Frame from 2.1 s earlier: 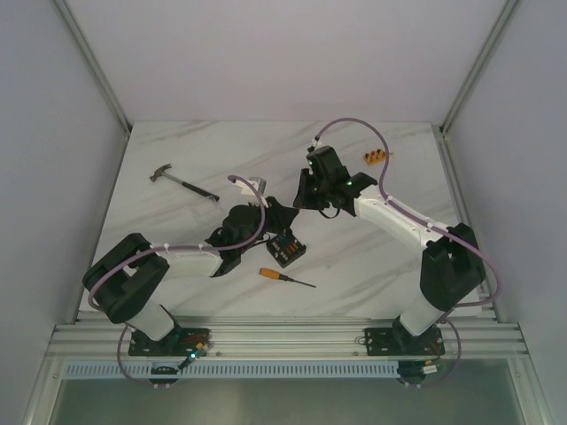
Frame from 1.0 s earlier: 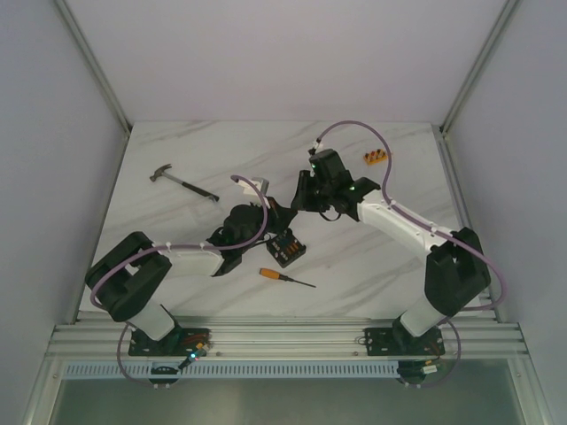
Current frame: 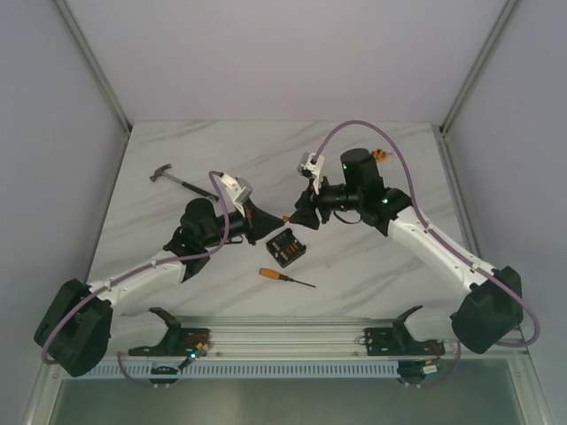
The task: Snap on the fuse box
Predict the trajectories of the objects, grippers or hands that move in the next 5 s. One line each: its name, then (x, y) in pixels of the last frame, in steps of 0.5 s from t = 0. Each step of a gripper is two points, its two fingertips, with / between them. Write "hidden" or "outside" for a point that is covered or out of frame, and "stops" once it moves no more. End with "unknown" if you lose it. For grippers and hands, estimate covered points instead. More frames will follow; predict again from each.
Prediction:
left gripper: (283, 220)/(283, 222) (286, 228)/(286, 230) (287, 228)/(287, 231) (281, 222)/(279, 226) (270, 226)/(269, 230) (269, 236)/(268, 240) stops
right gripper: (289, 220)/(316, 229) (288, 225)/(300, 230) (287, 227)/(290, 230) (287, 222)/(290, 226) (293, 232)/(296, 235) (290, 236)/(293, 238) (288, 239)/(291, 240) stops

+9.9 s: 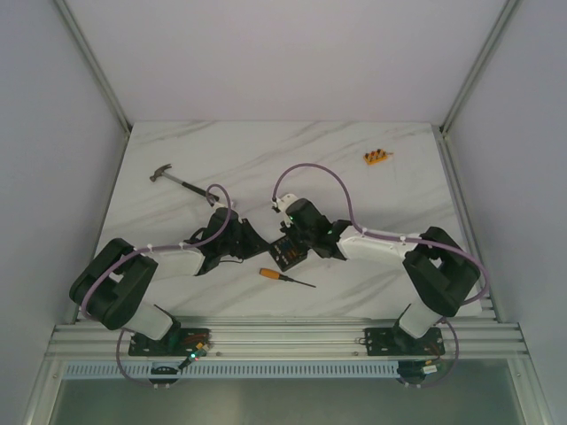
right gripper: (294, 248)/(298, 249) (294, 247)/(297, 248) (292, 246)/(295, 247) (289, 245)/(292, 246) (288, 245)/(294, 247) (288, 244)/(296, 246) (288, 244)/(294, 245) (288, 244)/(292, 245) (286, 243)/(290, 244) (285, 241)/(288, 242) (284, 239)/(287, 240)

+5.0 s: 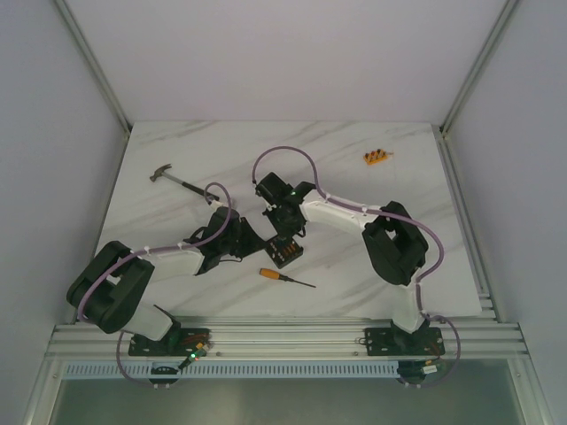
black fuse box: (283, 251) (283, 251) (284, 251) (284, 251) (285, 249) (289, 239) stops
clear plastic fuse box cover: (206, 212) (206, 212) (206, 212) (206, 212) (206, 212) (206, 212) (206, 212) (206, 212) (206, 212) (209, 210) (224, 209)
left gripper: (267, 243)/(266, 247) (267, 243)/(266, 247) (267, 243)/(267, 247) (268, 243)/(267, 247) (270, 238)/(269, 242) (278, 217)/(277, 221) (229, 200)/(226, 209) (199, 200)/(195, 209) (197, 204)/(194, 211) (202, 202)/(200, 207) (223, 196)/(222, 199)
right gripper: (283, 239)/(287, 240) (284, 240)/(288, 241) (284, 237)/(288, 238) (285, 238)/(288, 239) (286, 237)/(291, 238) (291, 227)/(298, 228) (313, 220)/(318, 232) (319, 220)/(325, 235) (316, 221)/(324, 237) (312, 223)/(322, 238) (302, 222)/(318, 237)

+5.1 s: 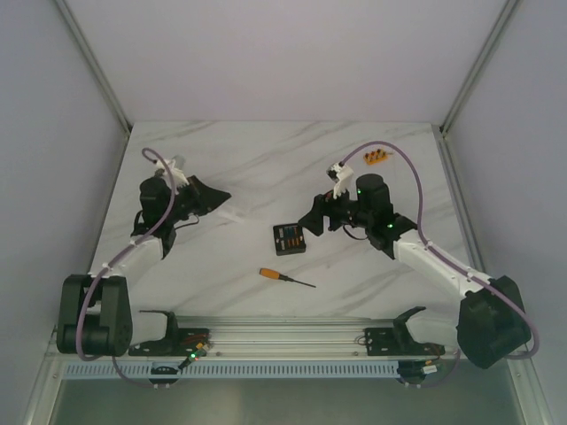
clear plastic fuse box cover: (230, 209) (274, 223) (286, 231) (287, 235) (286, 237) (286, 237) (291, 242) (286, 238) (284, 238) (287, 238) (290, 237)
left gripper: (231, 194)/(230, 197) (274, 209)/(273, 211) (286, 215)/(285, 219) (287, 218)/(286, 221) (287, 221)/(287, 224) (286, 219)/(286, 223) (274, 208)/(273, 213) (271, 217)/(270, 222) (274, 226)/(273, 230) (280, 229)/(278, 234) (283, 229)/(281, 234)
right gripper: (299, 221)/(317, 236) (292, 226)/(314, 237) (292, 226)/(314, 236) (295, 222)/(315, 232) (294, 225)/(304, 231) (294, 227)/(297, 231) (295, 235)/(297, 239) (289, 226)/(291, 230) (287, 223)/(289, 227) (292, 227)/(294, 230) (297, 231)/(299, 235)

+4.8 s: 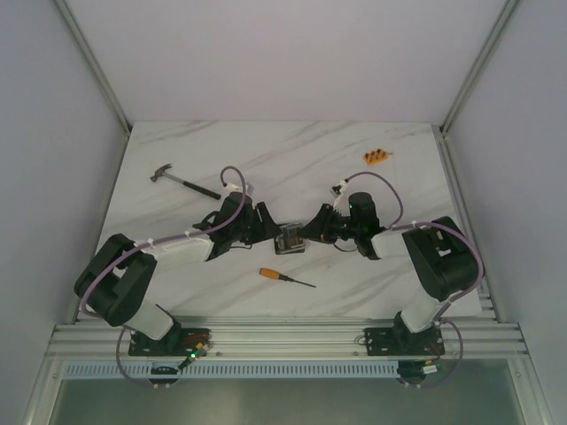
left gripper: (282, 230)/(280, 235) (284, 227)/(283, 232) (286, 225)/(284, 230) (285, 228)/(283, 232) (284, 231)/(283, 235) (285, 233)/(283, 238) (286, 237)/(284, 241) (284, 240)/(282, 245) (282, 244)/(279, 249) (276, 240)/(274, 245) (276, 234)/(274, 238)

